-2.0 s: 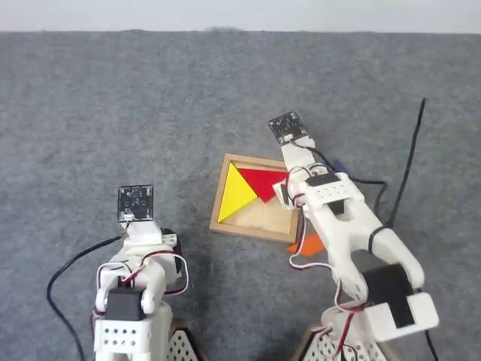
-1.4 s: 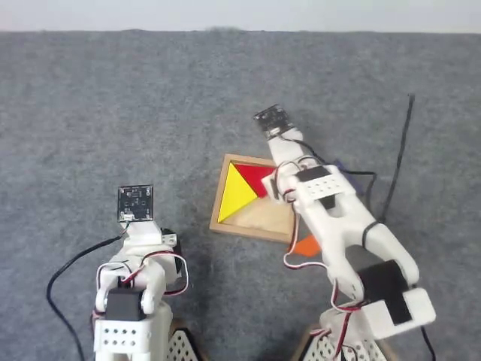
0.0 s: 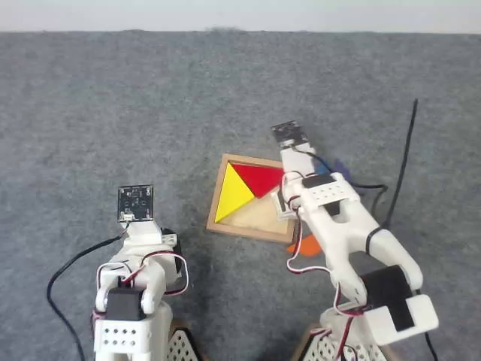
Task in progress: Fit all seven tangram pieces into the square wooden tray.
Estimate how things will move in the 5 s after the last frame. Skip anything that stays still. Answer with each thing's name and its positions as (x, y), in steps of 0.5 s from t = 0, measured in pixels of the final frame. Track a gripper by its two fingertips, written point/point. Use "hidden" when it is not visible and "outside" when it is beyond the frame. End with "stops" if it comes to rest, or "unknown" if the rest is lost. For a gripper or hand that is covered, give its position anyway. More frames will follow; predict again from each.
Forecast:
square wooden tray: (255, 199) (258, 198) (266, 193) (275, 188) (274, 188) stops
large yellow triangle: (233, 193) (234, 199) (243, 195) (252, 191) (251, 191) (247, 190) stops
large red triangle: (259, 178) (258, 178) (266, 173) (274, 168) (273, 168) (268, 168) stops
right gripper: (292, 200)/(299, 198) (300, 194)/(307, 192) (309, 188)/(316, 186) (318, 183)/(325, 181) (313, 195)/(320, 193) (304, 202)/(311, 200) (331, 202)/(339, 201) (321, 221)/(333, 214) (312, 239)/(326, 227) (304, 250)/(320, 235) (298, 249)/(314, 234)

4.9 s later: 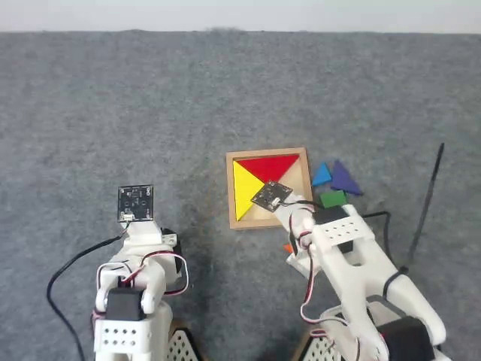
orange parallelogram: (308, 246) (290, 247) hidden hidden (293, 229) (291, 208) hidden hidden (294, 179) stops
right gripper: (299, 249)/(315, 234) (295, 248)/(310, 235) (292, 249)/(305, 237) (290, 249)/(303, 238) (291, 239)/(304, 229) (288, 210)/(303, 203) (287, 186)/(303, 181) (287, 175)/(304, 171) (290, 173)/(310, 168) (315, 179)/(334, 175) (332, 182)/(351, 180)

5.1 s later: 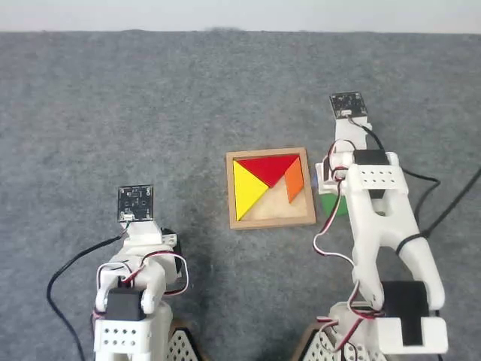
right gripper: (334, 183)/(352, 180) (328, 193)/(347, 191) (328, 193)/(347, 191) (328, 193)/(347, 191) (335, 197)/(352, 191) (353, 213)/(366, 200) (362, 230)/(375, 215) (360, 236)/(372, 221) (358, 238)/(369, 225) (358, 237)/(368, 225) (339, 211)/(349, 199)

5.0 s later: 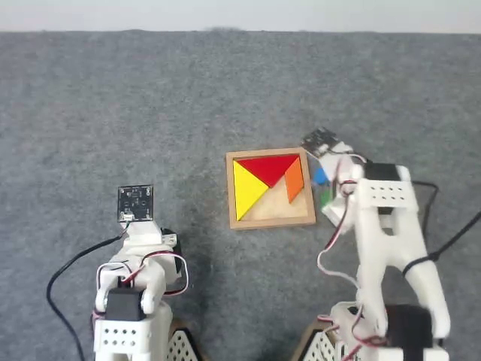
small brown triangle: hidden hidden (274, 191) hidden hidden (271, 177) (269, 177) (265, 180) (267, 180) stops
right gripper: (339, 211)/(349, 199) (300, 193)/(311, 183) (268, 190)/(278, 180) (268, 179)/(276, 166) (265, 173)/(276, 161) (264, 169)/(277, 159) (266, 174)/(276, 166) (255, 176)/(263, 170) (260, 176)/(268, 171) (266, 176)/(273, 171) (269, 168)/(275, 163)

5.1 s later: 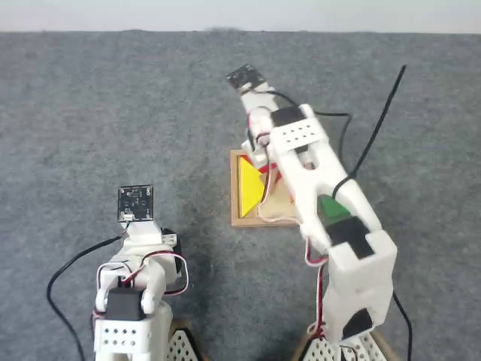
small brown triangle: (270, 180) hidden hidden hidden (283, 185) stops
right gripper: (269, 165)/(276, 161) (262, 186)/(268, 181) (274, 183)/(280, 178) (281, 181)/(288, 177) (286, 180)/(292, 177) (286, 182)/(293, 178) (325, 189)/(337, 184) (332, 196)/(349, 189) (328, 201)/(350, 193) (323, 207)/(351, 197) (322, 208)/(349, 198)

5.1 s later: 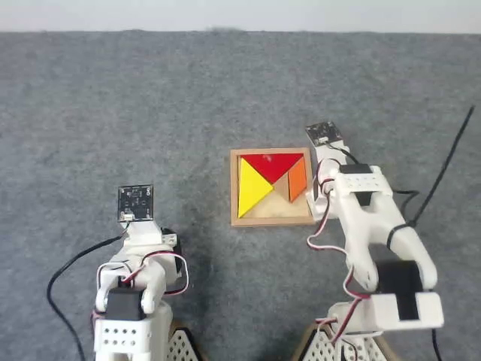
right gripper: (322, 208)/(348, 199) (326, 208)/(350, 199) (287, 207)/(307, 193) (263, 207)/(281, 191) (263, 208)/(281, 191) (262, 209)/(282, 191) (264, 203)/(283, 187) (276, 206)/(290, 194) (301, 200)/(316, 191) (326, 194)/(341, 188) (341, 190)/(356, 187)

